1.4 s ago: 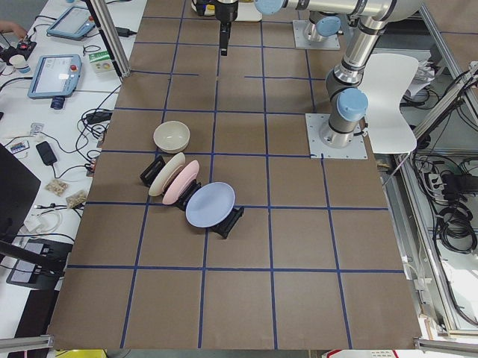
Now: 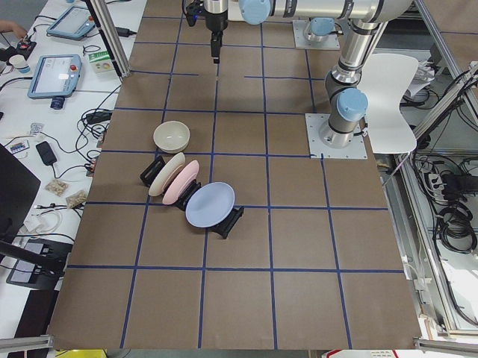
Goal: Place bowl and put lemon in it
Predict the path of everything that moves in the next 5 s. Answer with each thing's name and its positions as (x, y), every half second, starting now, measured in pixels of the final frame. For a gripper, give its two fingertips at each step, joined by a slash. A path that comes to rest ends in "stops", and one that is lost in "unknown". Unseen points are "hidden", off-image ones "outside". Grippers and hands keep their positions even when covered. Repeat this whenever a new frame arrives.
cream bowl: (172, 136) (172, 136) (172, 136) (172, 136) (173, 130) (176, 113) (179, 97) (187, 86) (197, 78) (208, 70) (212, 67)
left gripper: (217, 63)/(217, 59) (178, 106)/(177, 101) (171, 126)/(170, 121) (168, 144)/(168, 138) (167, 148)/(168, 142) (170, 130)/(171, 126) (174, 113)/(174, 110) (182, 101)/(183, 98) (194, 93)/(194, 90) (205, 84)/(205, 81) (208, 78)/(208, 74)

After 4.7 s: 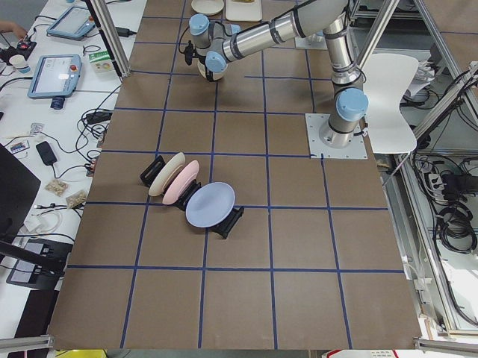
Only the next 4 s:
left gripper: (210, 81)/(210, 78) (207, 76)/(206, 71) (206, 70)/(206, 65) (211, 65)/(210, 60) (215, 59)/(215, 55) stops
right gripper: outside outside outside outside (214, 72)/(214, 66) (215, 56)/(215, 50) (216, 39)/(216, 33) (216, 33)/(216, 27) (217, 28)/(217, 23)

